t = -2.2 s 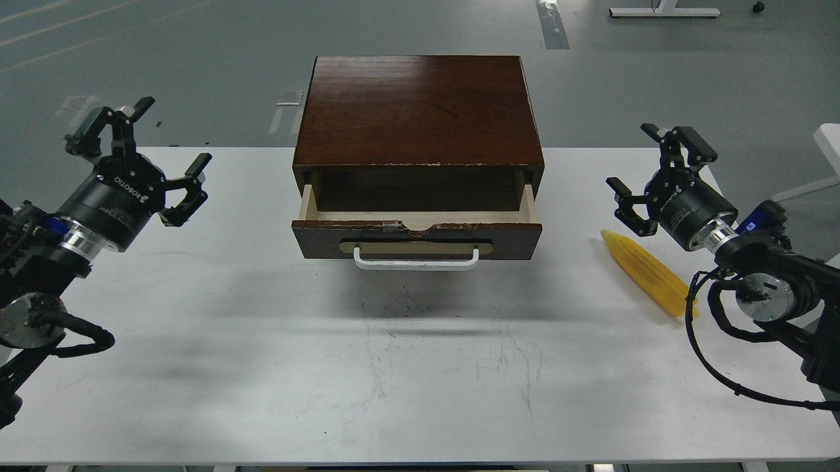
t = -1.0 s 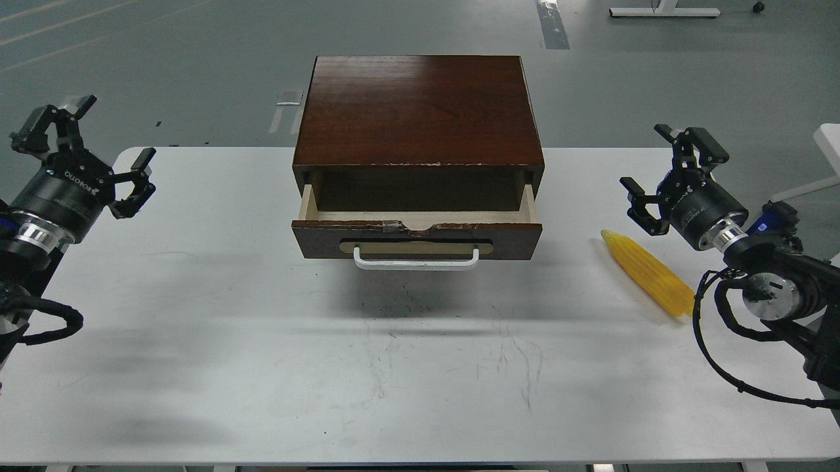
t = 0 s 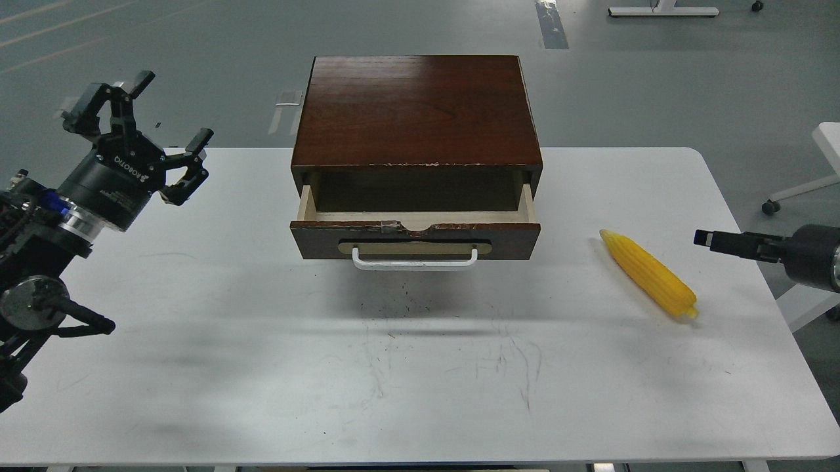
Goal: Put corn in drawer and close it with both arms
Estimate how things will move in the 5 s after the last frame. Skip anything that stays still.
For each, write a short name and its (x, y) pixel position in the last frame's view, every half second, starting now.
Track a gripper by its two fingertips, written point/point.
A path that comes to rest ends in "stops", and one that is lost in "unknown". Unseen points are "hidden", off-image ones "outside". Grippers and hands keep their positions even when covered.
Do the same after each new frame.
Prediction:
yellow corn cob: (650, 274) (650, 274) (648, 275) (613, 130) (461, 100) (428, 162) (421, 190) (423, 199) (427, 210) stops
robot's left gripper: (149, 73)/(205, 125) (155, 73)/(212, 125) (160, 74)/(216, 126) (154, 67)/(212, 120) (131, 57)/(190, 112) stops
robot's right gripper: (700, 236)/(741, 242) (650, 273)/(683, 265) (649, 278)/(652, 277) (645, 79)/(651, 77) (472, 117)/(476, 112) (432, 179)/(434, 172) (436, 205)/(441, 181) (433, 213)/(440, 177) (431, 209)/(443, 159) (451, 41)/(492, 25) outside/(672, 40)

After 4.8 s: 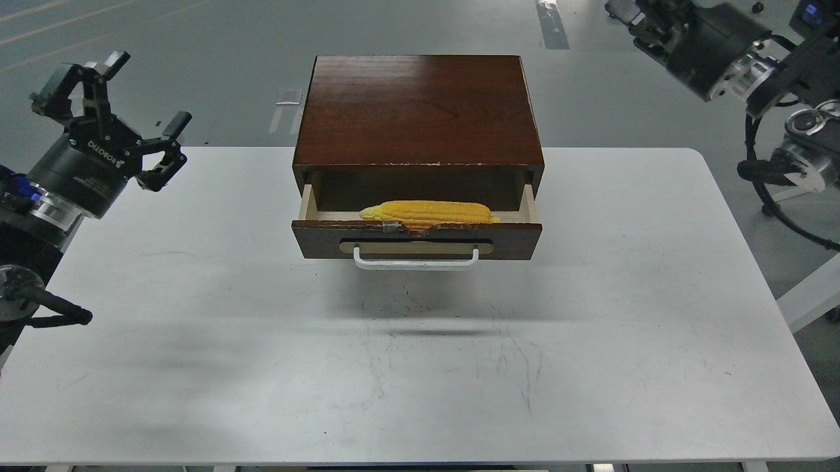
yellow corn cob: (429, 214) (429, 214) (429, 214) (429, 214) (429, 214) (429, 214) (429, 214) (429, 214) (429, 206) (429, 197) hidden
wooden drawer with white handle: (417, 224) (417, 224) (417, 224) (417, 224) (417, 224) (417, 224) (417, 224) (417, 224) (417, 217) (416, 207) (416, 195)
robot's left gripper: (123, 53)/(184, 109) (128, 42)/(187, 100) (323, 63)/(326, 86) (472, 238)/(472, 238) (477, 335)/(477, 335) (441, 296)/(441, 296) (424, 284)/(424, 284) (425, 284)/(425, 284) (421, 269)/(421, 269) (410, 244)/(410, 244) (400, 231)/(400, 231)
robot's right gripper: outside/(614, 1) (741, 83)/(700, 133) (714, 148)/(680, 192) (717, 151)/(683, 195) (714, 159)/(681, 203) (714, 168)/(683, 211) (715, 169)/(683, 212) (716, 172)/(684, 215) (715, 174)/(683, 217) stops

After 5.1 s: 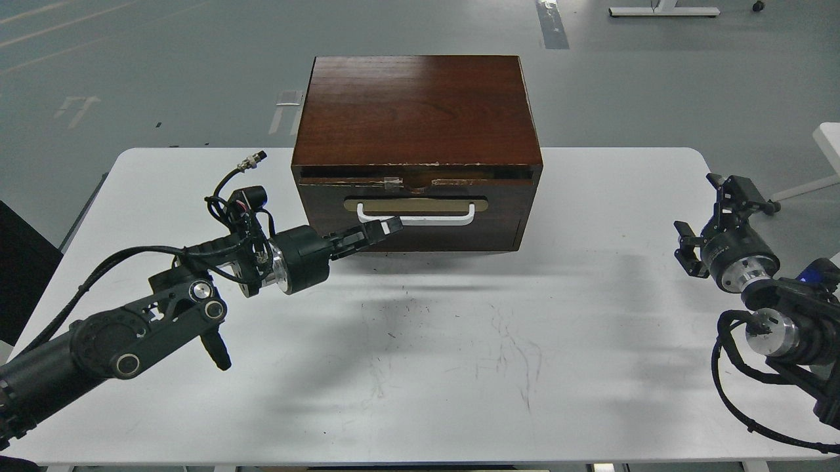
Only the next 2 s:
robot's left gripper: (400, 228)/(400, 228) (397, 216)/(397, 216) (408, 236)/(408, 236) (339, 101)/(356, 150) (162, 7)/(214, 69)
robot's right gripper: (713, 178)/(682, 221) (712, 181)/(681, 224) (711, 181)/(680, 224) (715, 160)/(681, 204) (710, 111)/(671, 158)

